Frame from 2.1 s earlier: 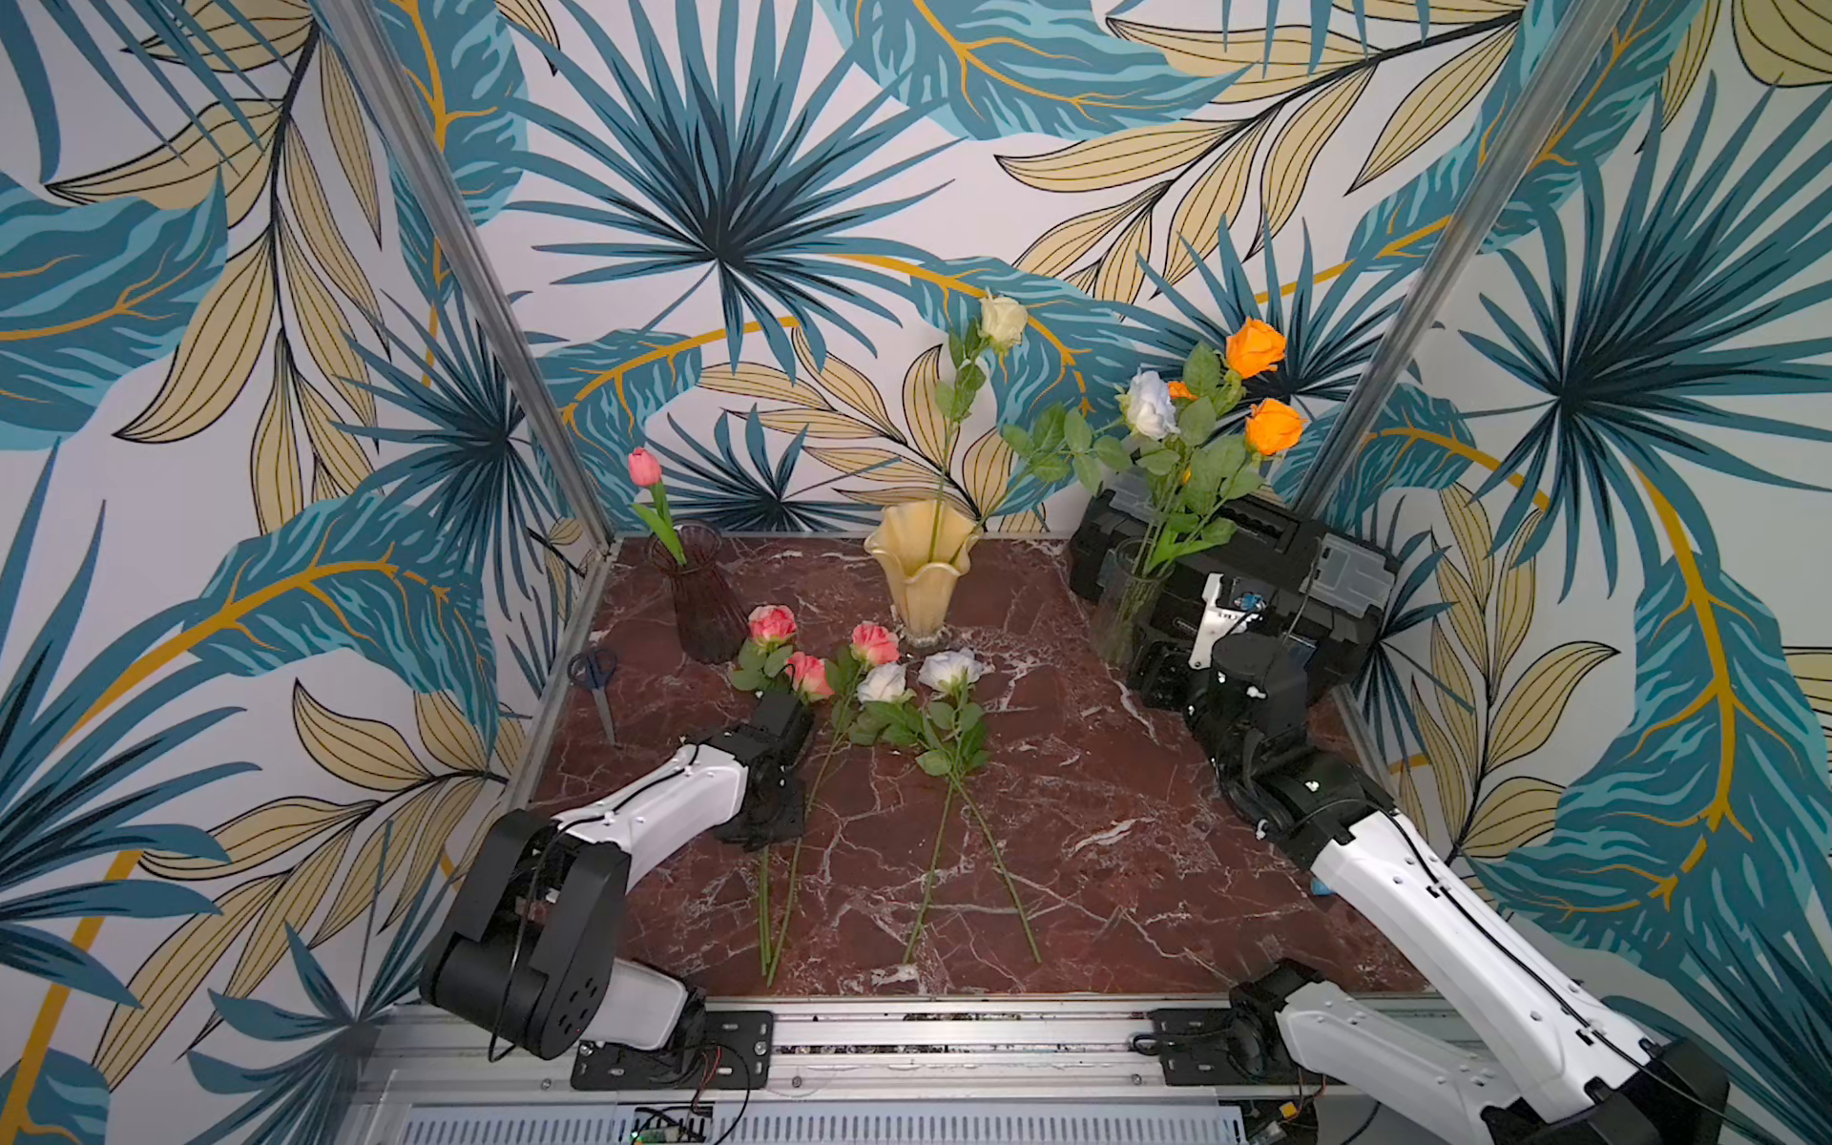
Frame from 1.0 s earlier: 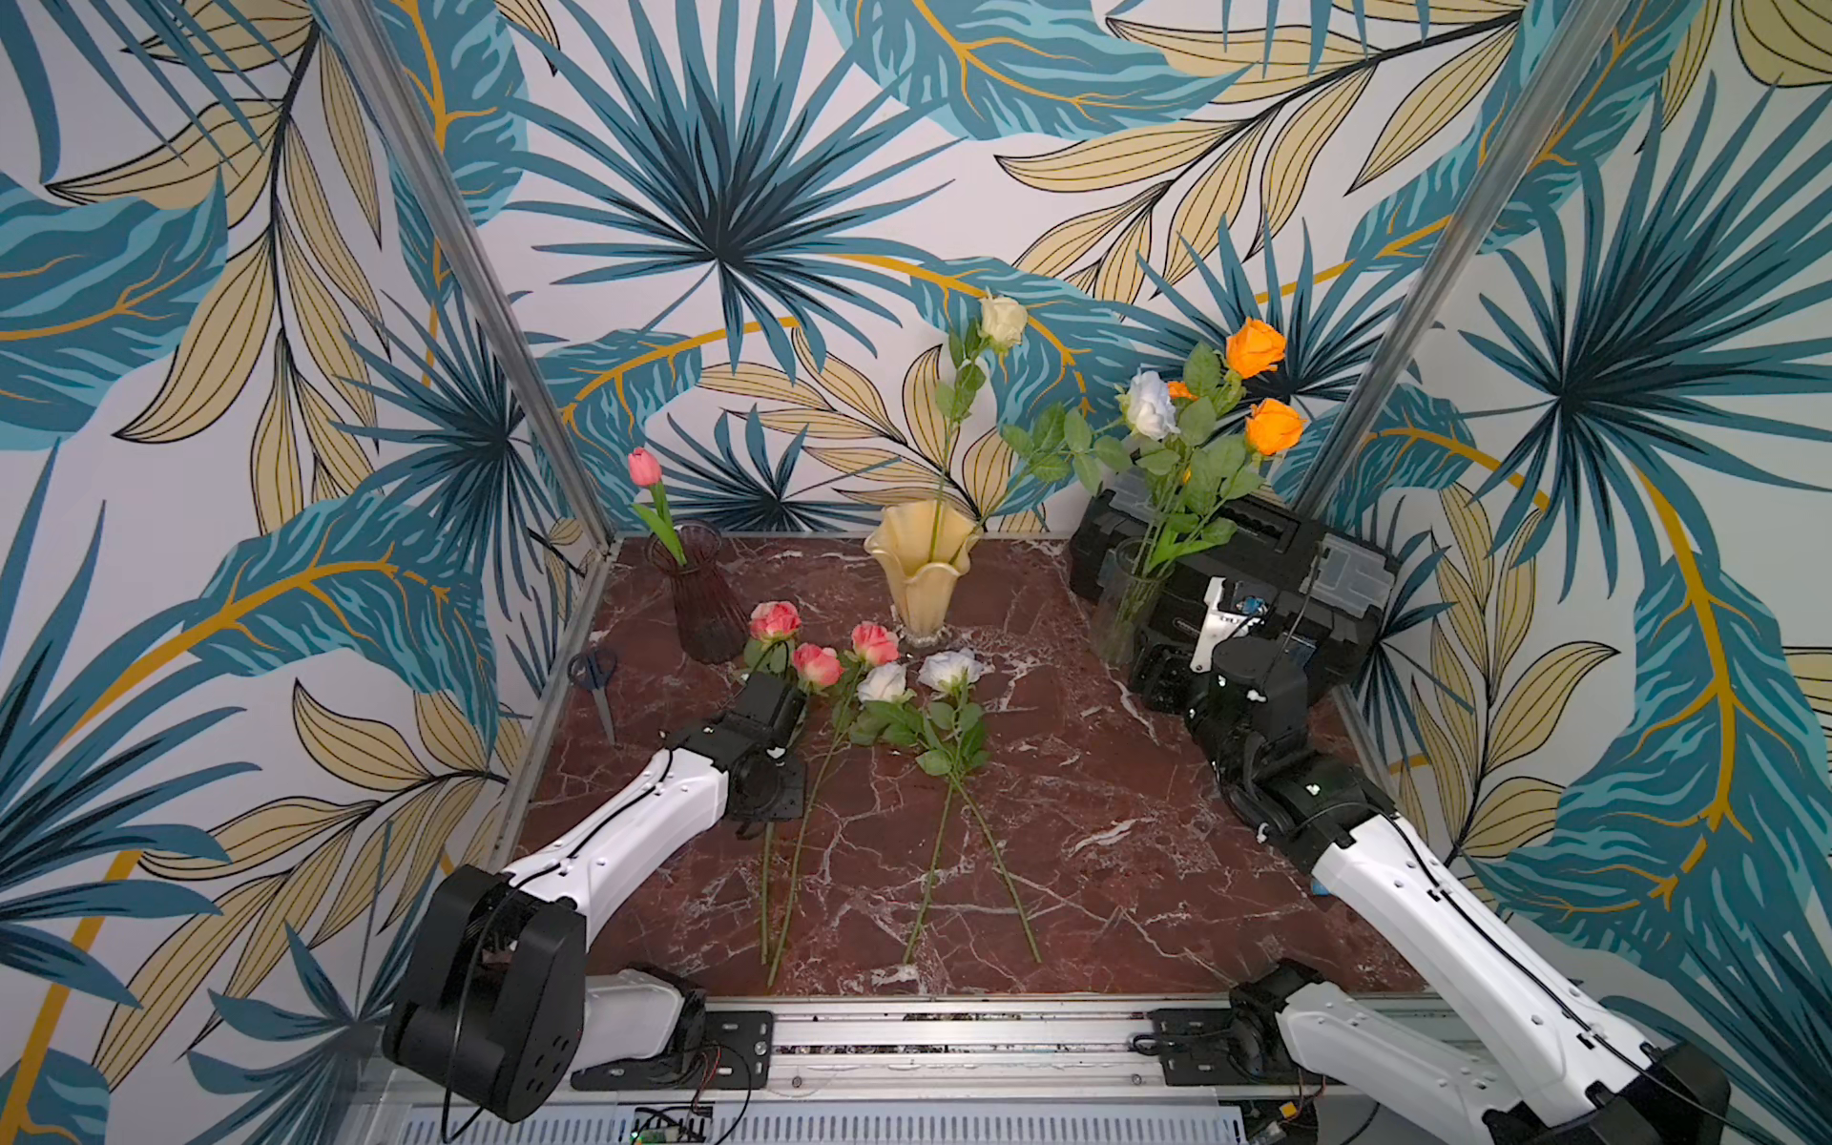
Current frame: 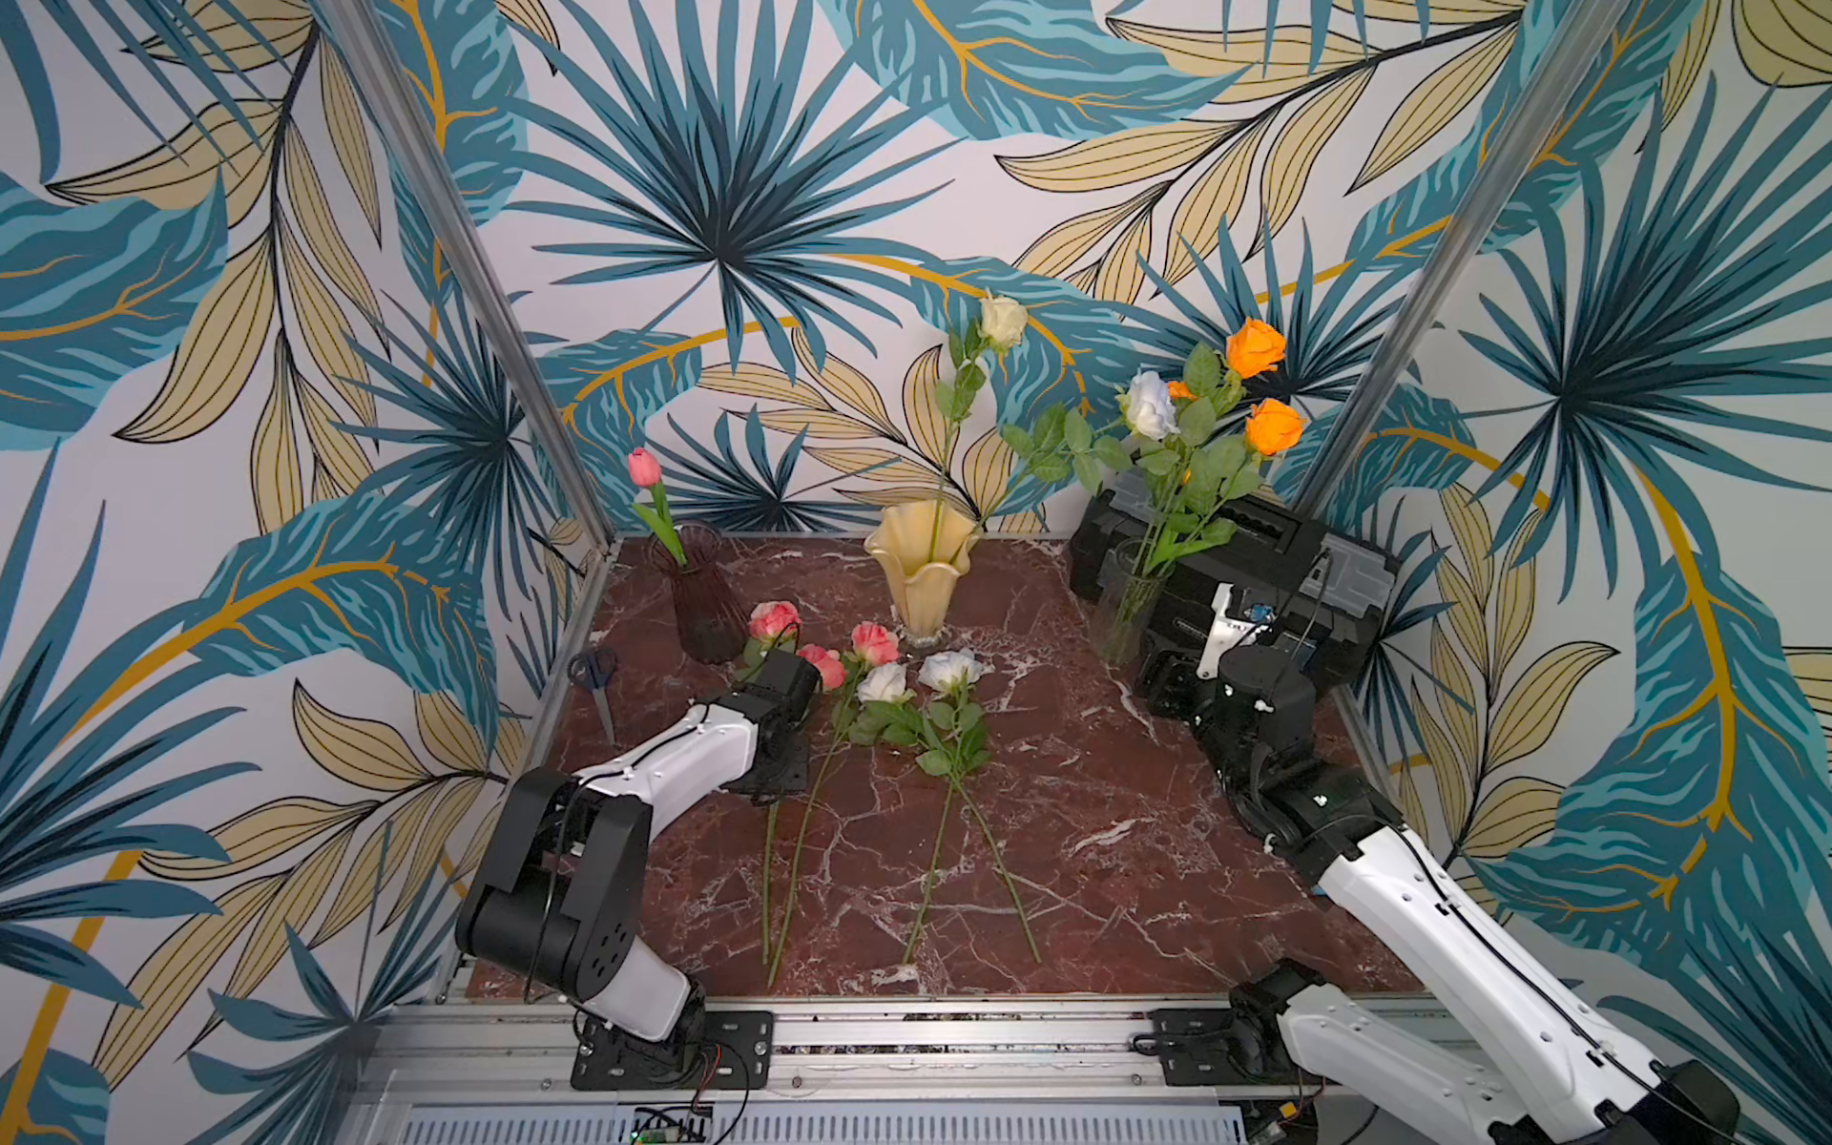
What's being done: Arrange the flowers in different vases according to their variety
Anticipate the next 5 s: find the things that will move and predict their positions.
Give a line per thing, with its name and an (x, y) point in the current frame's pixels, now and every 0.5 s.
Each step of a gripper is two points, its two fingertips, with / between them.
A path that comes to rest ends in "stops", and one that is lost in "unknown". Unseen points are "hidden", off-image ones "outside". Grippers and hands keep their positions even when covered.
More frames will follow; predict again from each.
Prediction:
large pink rose: (767, 718) (764, 717) (761, 716) (759, 721) (756, 711) (757, 656) (760, 536) (706, 366) (641, 267) (621, 250) (644, 311)
robot's left gripper: (754, 778)/(782, 779) (745, 782)/(774, 781) (737, 787)/(765, 784) (739, 808)/(760, 805) (752, 804)/(755, 804) (750, 765)/(753, 765) (758, 676)/(762, 676) (720, 568)/(724, 568) (674, 434)/(679, 434) (659, 428)/(663, 429) (652, 466)/(693, 468)
robot's right gripper: (1142, 637)/(1200, 645) (1143, 639)/(1200, 647) (1146, 639)/(1204, 647) (1149, 638)/(1208, 647) (1155, 639)/(1214, 648) (1158, 644)/(1216, 653) (1144, 649)/(1200, 655) (1078, 670)/(1129, 667) (1056, 679)/(1103, 674) stops

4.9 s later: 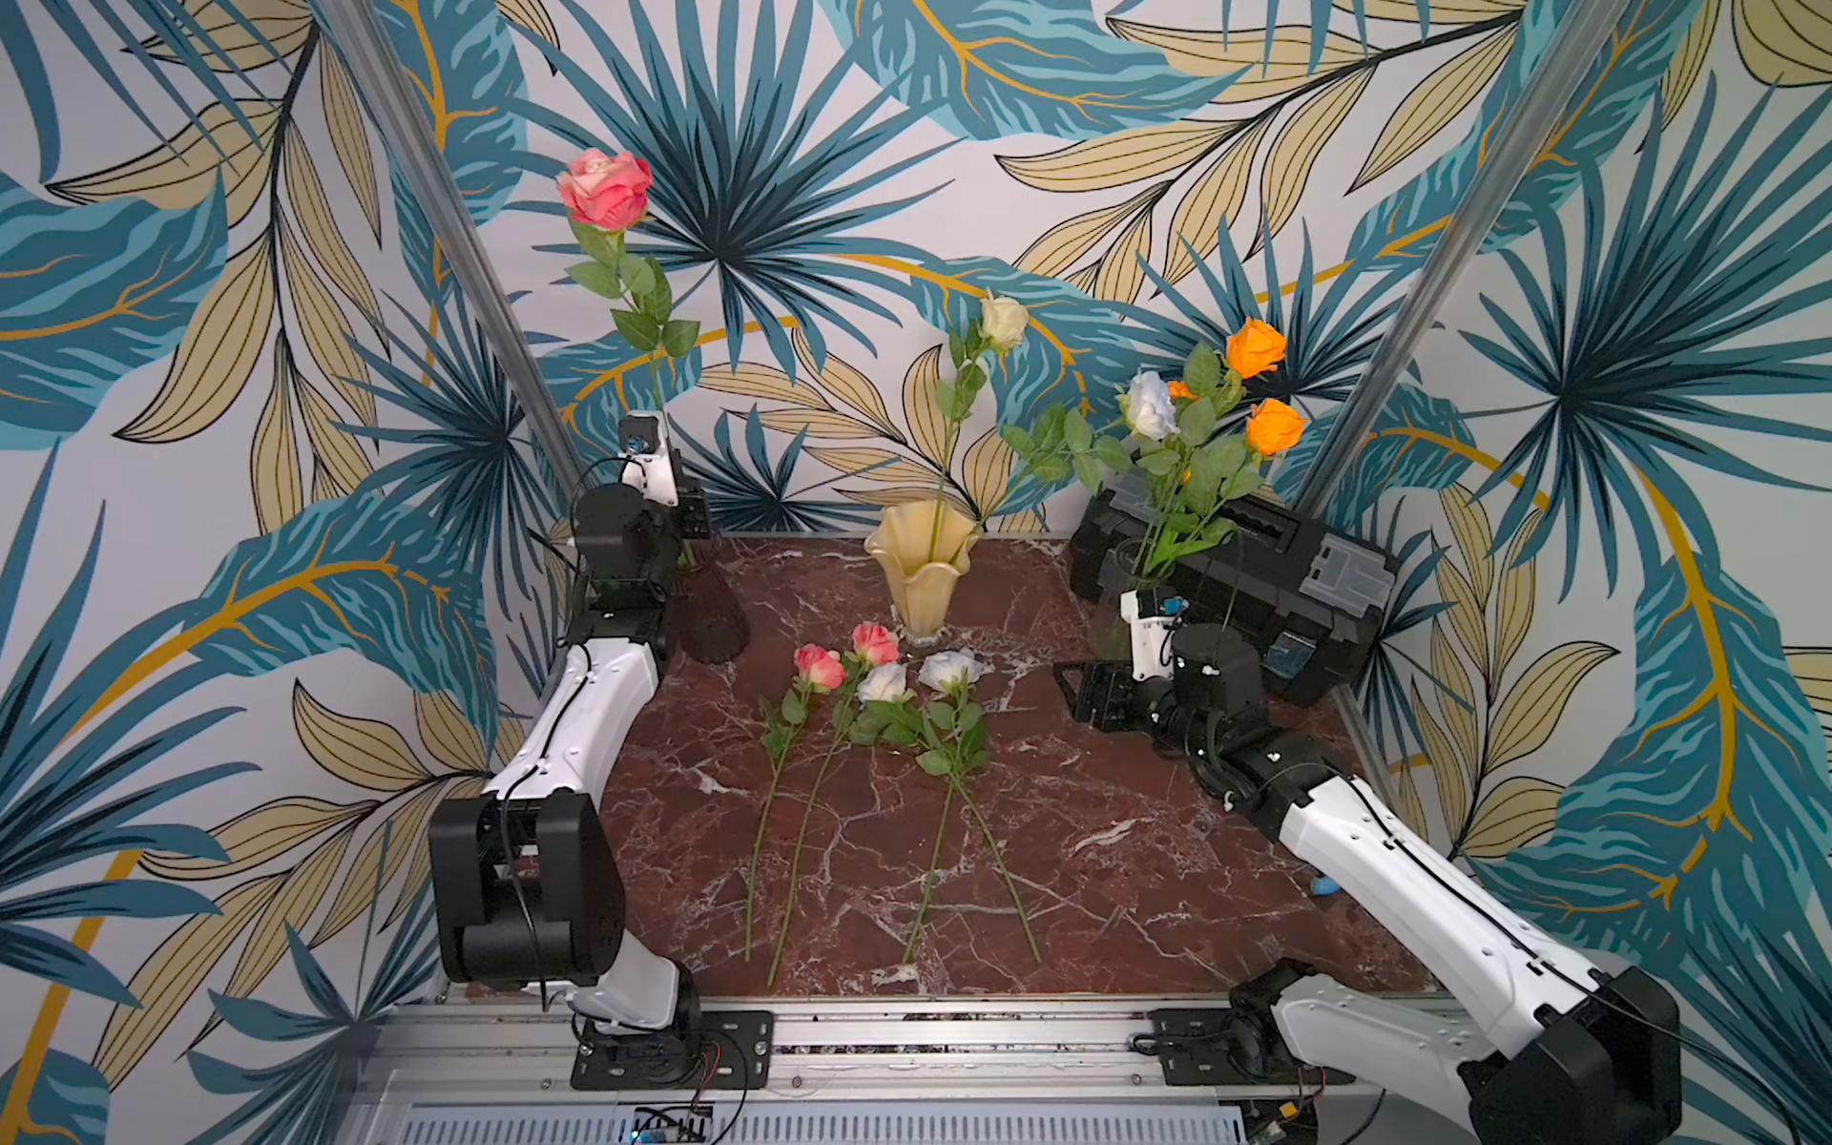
large pink rose: (630, 286) (698, 412) stops
ivory white rose: (927, 750) (927, 750) (927, 750) (927, 750) (927, 750) (927, 750) (927, 750) (927, 756) (942, 676) (936, 604) (927, 590)
robot's left gripper: (667, 453)/(675, 454) (617, 472)/(704, 473) (648, 518)/(743, 529) (713, 648)/(792, 664) (750, 687)/(819, 702) (755, 689)/(823, 704) (755, 689)/(823, 705) (756, 690)/(824, 706) (787, 690)/(846, 711) (892, 690)/(935, 721) (942, 691)/(966, 710)
robot's right gripper: (1052, 670)/(1099, 666) (1048, 672)/(1094, 668) (1031, 695)/(1076, 689) (986, 763)/(1029, 748) (973, 813)/(1009, 794) (971, 846)/(999, 827) (972, 839)/(985, 830) (985, 836)/(986, 835) (990, 777)/(991, 776) (964, 741)/(965, 740) (950, 738)/(951, 737)

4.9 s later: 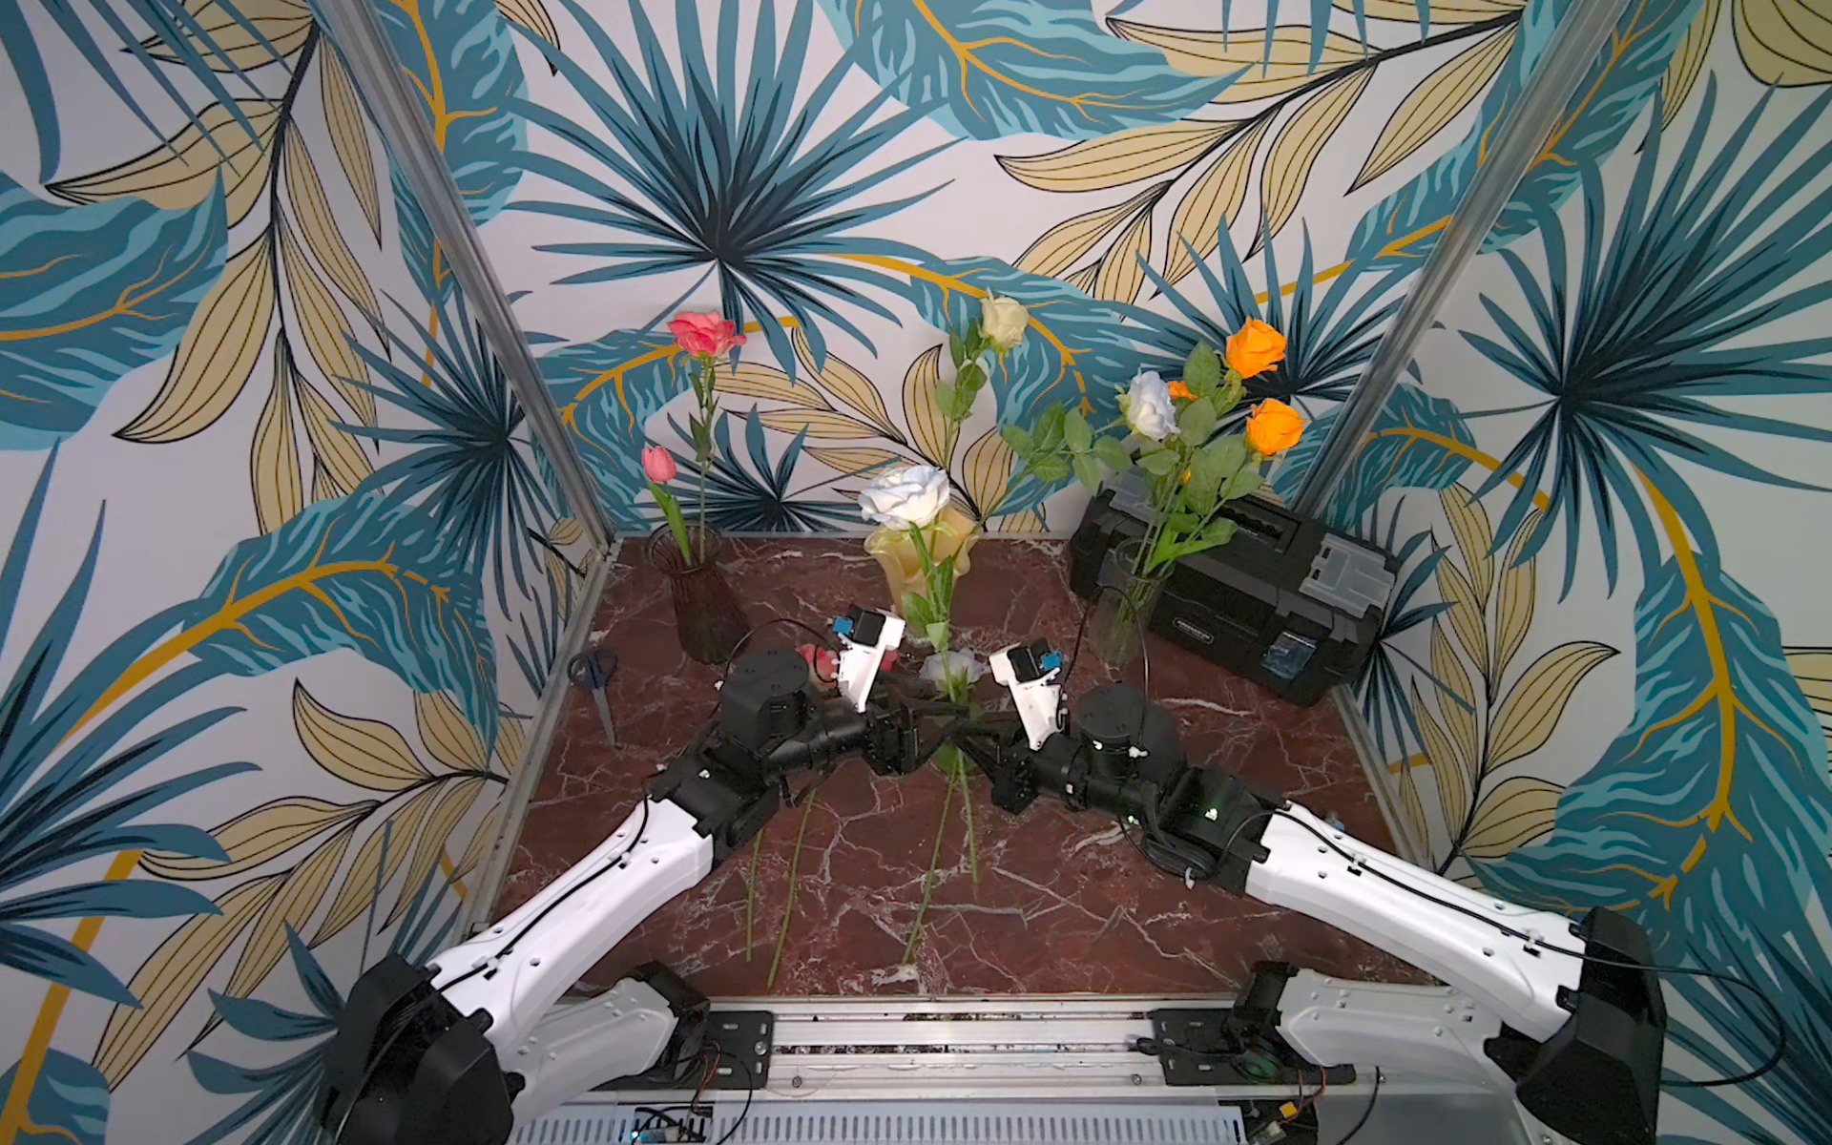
ivory white rose: (927, 590) (927, 590) (930, 583) (910, 471) (923, 354) (937, 368) (951, 483) (930, 487) (924, 531) (894, 565) (880, 577)
robot's left gripper: (936, 689)/(968, 715) (950, 689)/(964, 700) (965, 693)/(967, 694) (930, 590)/(933, 592) (923, 433)/(926, 435) (934, 442)/(937, 444) (897, 469)/(948, 496) (848, 462)/(924, 499) (855, 490)/(926, 530) (829, 539)/(901, 584) (779, 651)/(856, 680)
robot's right gripper: (951, 738)/(952, 737) (950, 738)/(951, 738) (947, 741)/(960, 731) (984, 743)/(1033, 713) (994, 758)/(1045, 730) (997, 758)/(1049, 731) (998, 759)/(1050, 734) (987, 771)/(1040, 750) (975, 769)/(1029, 750) (963, 770)/(1016, 752) (952, 782)/(1003, 769)

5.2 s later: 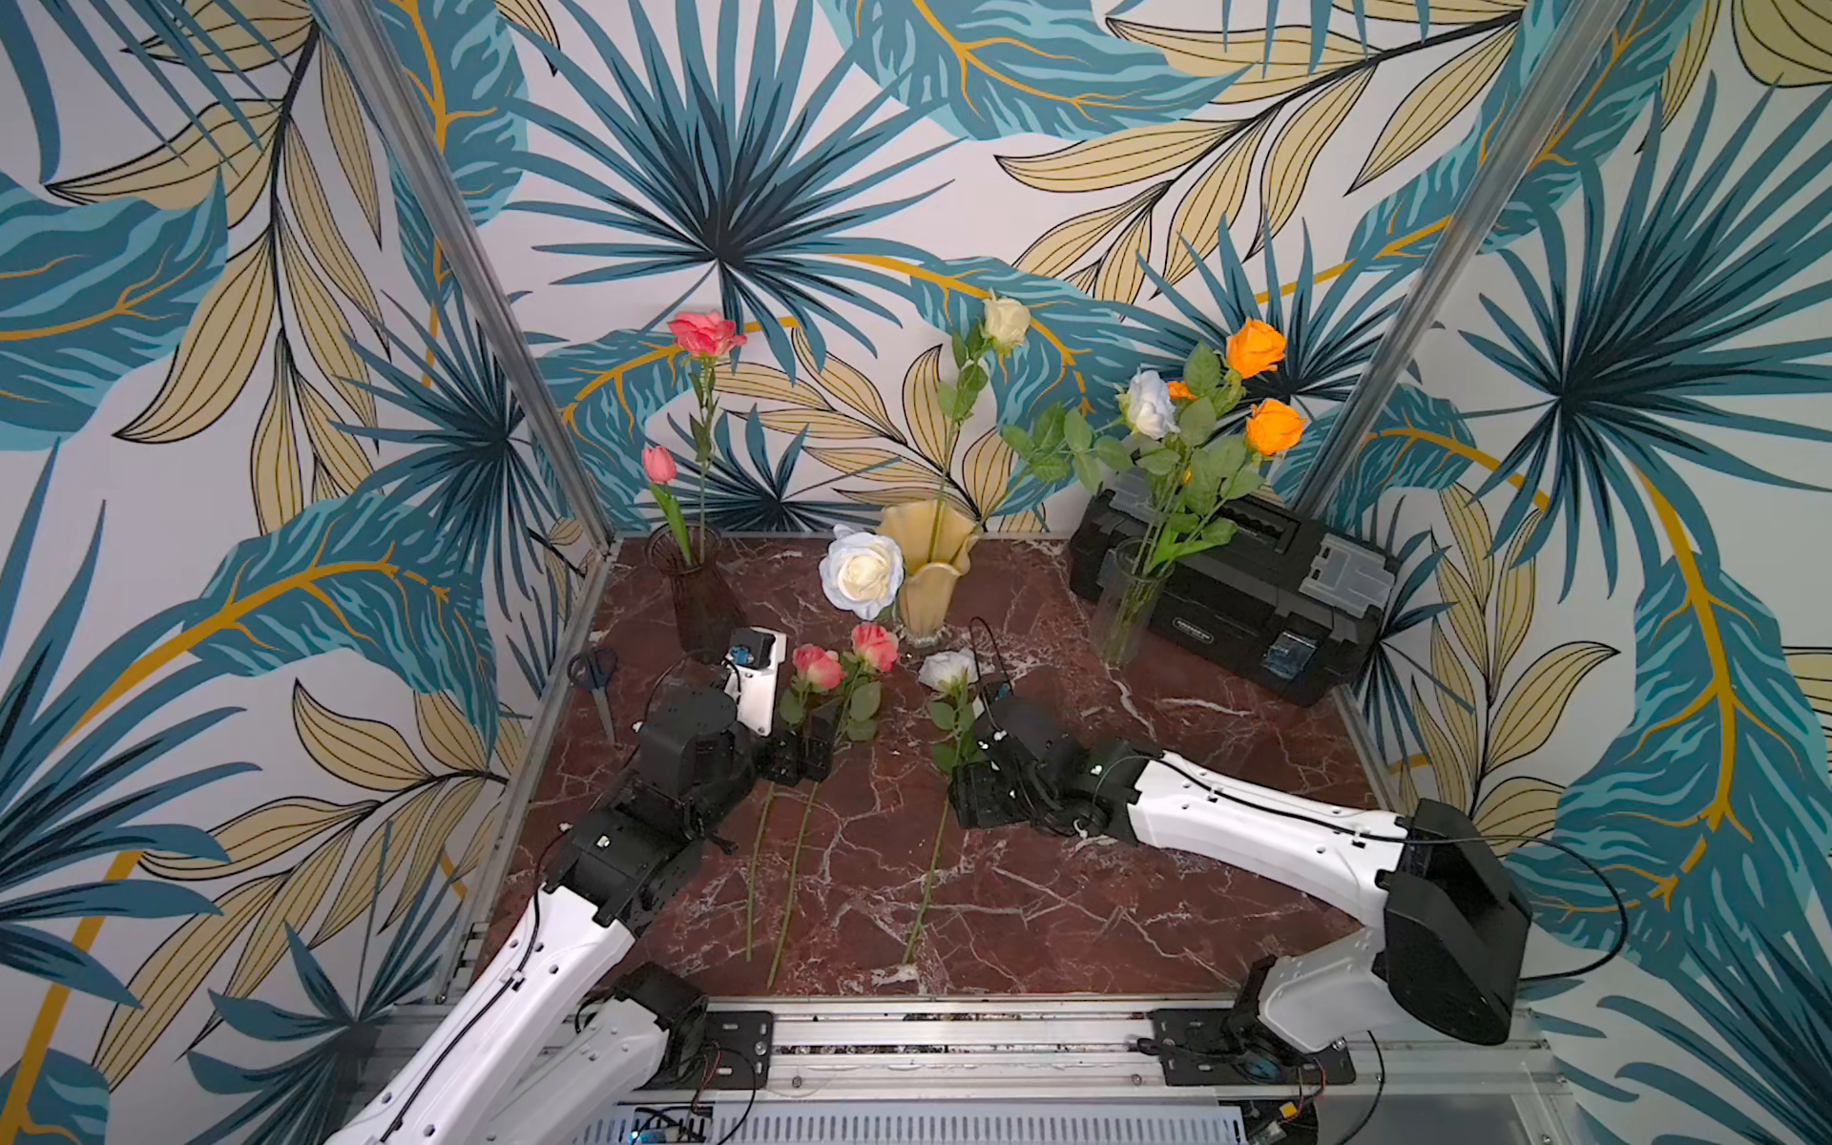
bluish white rose: (950, 747) (950, 747) (950, 747) (950, 747) (950, 747) (956, 736) (997, 673) (1020, 601) (1041, 479) (1046, 342) (976, 302)
robot's left gripper: (763, 682)/(842, 705) (756, 718)/(834, 734) (752, 729)/(830, 743) (751, 731)/(829, 744) (746, 730)/(825, 742) (744, 731)/(823, 742) (744, 731)/(823, 741) (744, 731)/(823, 742) (750, 734)/(828, 746) stops
robot's right gripper: (947, 796)/(997, 785) (930, 841)/(974, 833) (924, 845)/(953, 842) (930, 839)/(952, 839) (934, 838)/(948, 838) (947, 835)/(948, 835) (974, 794)/(975, 794) (997, 747)/(998, 748) (1016, 635)/(1017, 635) (1011, 485)/(1013, 485) (952, 437)/(953, 437)

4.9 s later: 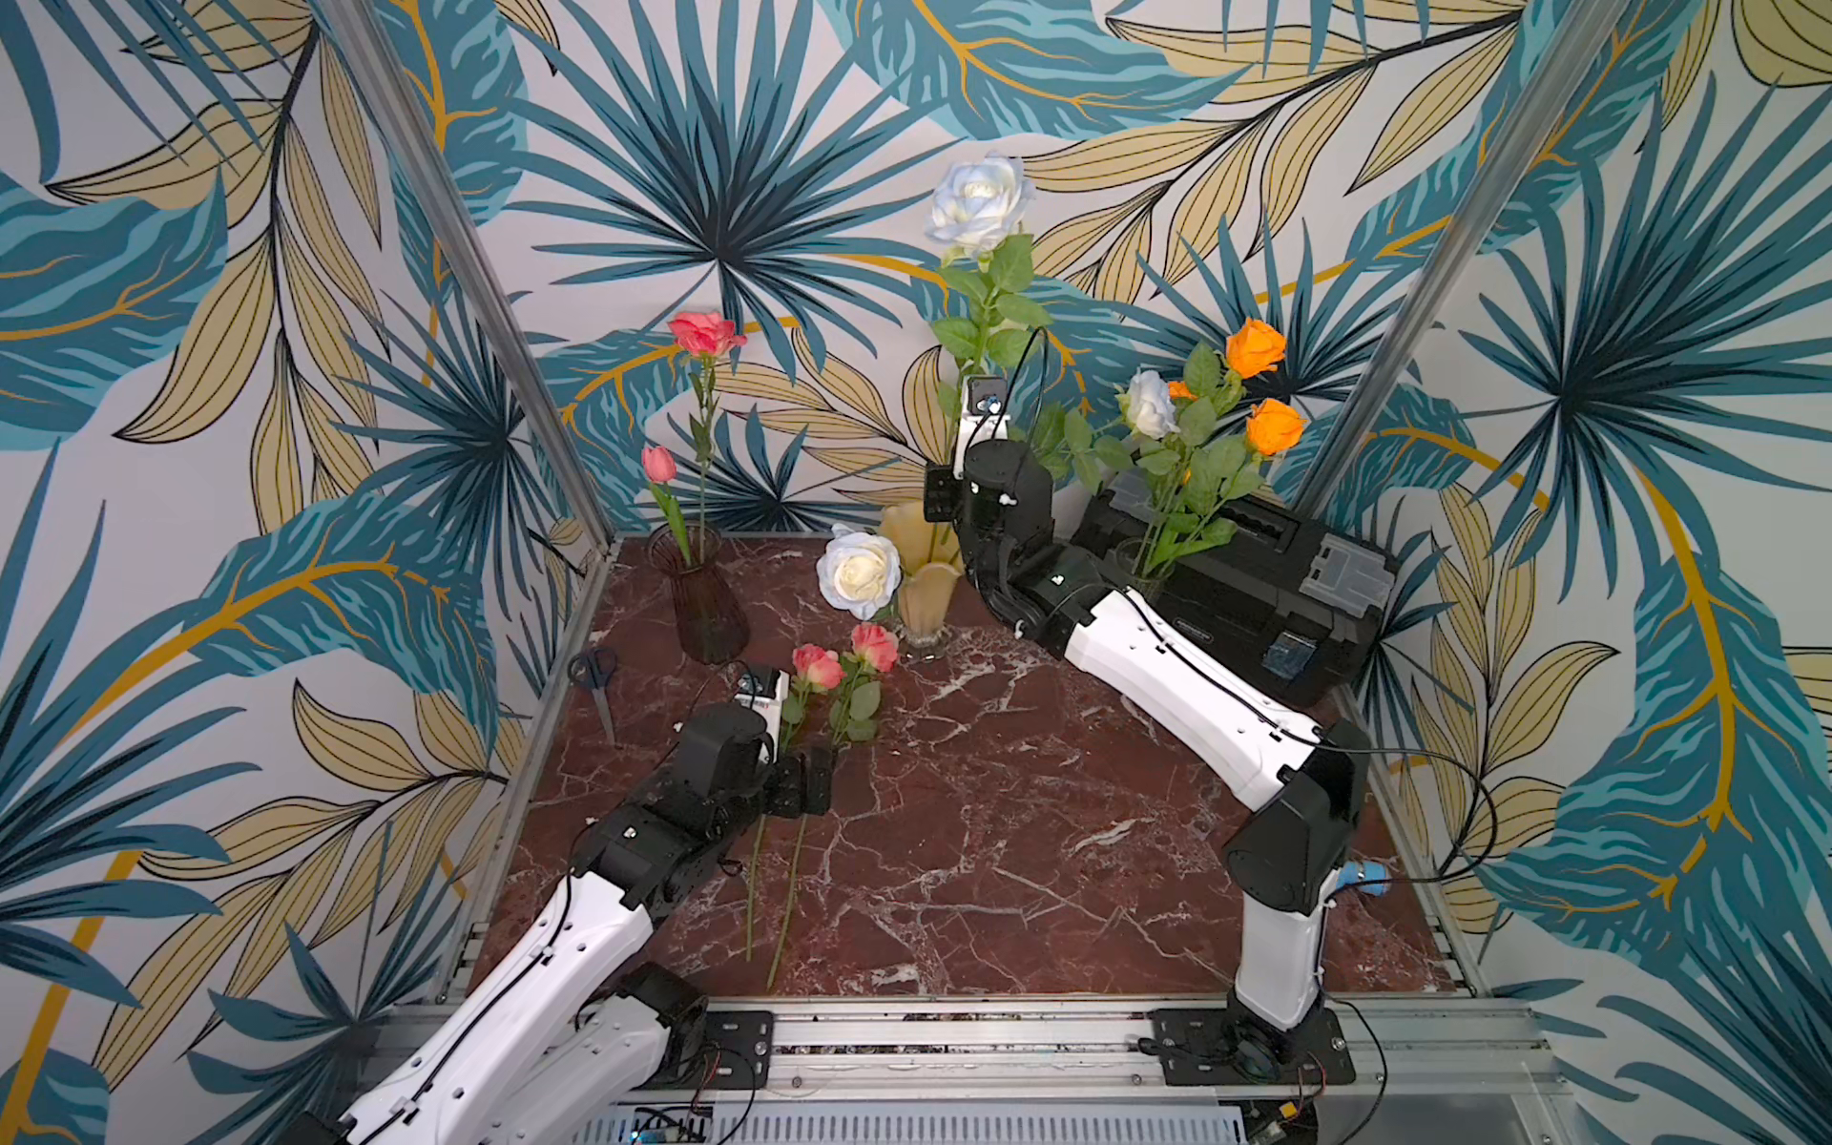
coral pink rose: (793, 741) (793, 741) (793, 741) (793, 741) (793, 741) (793, 741) (793, 741) (793, 741) (773, 732) (755, 664) (733, 520)
bluish white rose: (982, 289) (951, 353) (919, 417) (930, 427) stops
robot's left gripper: (758, 741)/(834, 753) (758, 742)/(834, 753) (758, 742)/(834, 754) (748, 752)/(825, 763) (734, 766)/(806, 772) (747, 807)/(799, 810) (744, 809)/(788, 808) (758, 793)/(781, 792) (765, 784)/(769, 784) (750, 735)/(754, 735) (725, 626)/(730, 627)
robot's right gripper: (959, 436)/(960, 436) (939, 459)/(940, 459) (911, 514)/(965, 507) (950, 512)/(1011, 509) (999, 594)/(1056, 594) (1037, 632)/(1090, 635) (1060, 652)/(1111, 657) (1065, 655)/(1115, 660) (1070, 661)/(1120, 667) (1069, 675)/(1119, 682) (1065, 681)/(1114, 688)

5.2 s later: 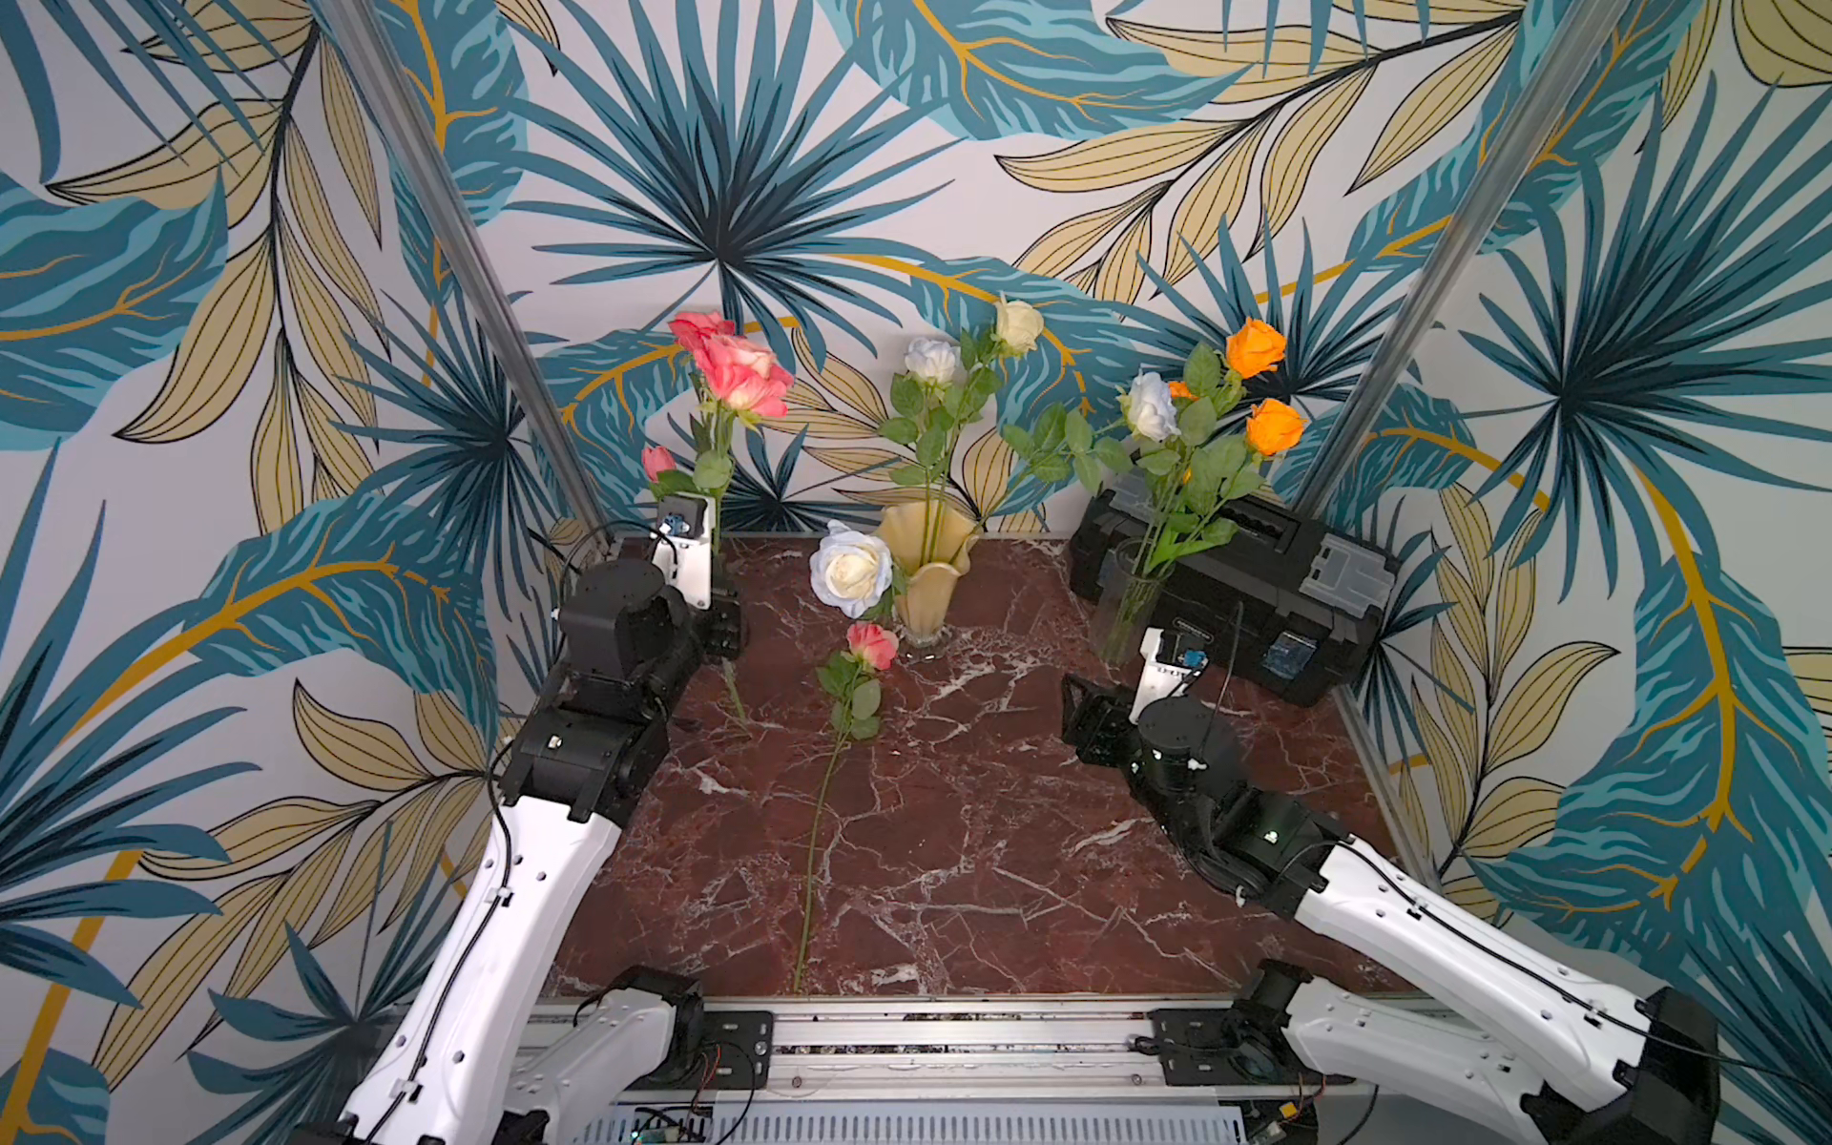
coral pink rose: (724, 458) (672, 382) (635, 324) (670, 394) (721, 463) (748, 484) stops
robot's left gripper: (717, 561)/(722, 562) (662, 453)/(667, 454) (638, 416)/(643, 417) (648, 429)/(653, 429) (606, 462)/(685, 463) (605, 506)/(695, 510) (679, 682)/(757, 688) (726, 744)/(795, 745) (777, 787)/(838, 792) (789, 813)/(834, 819) (795, 819)/(827, 823)

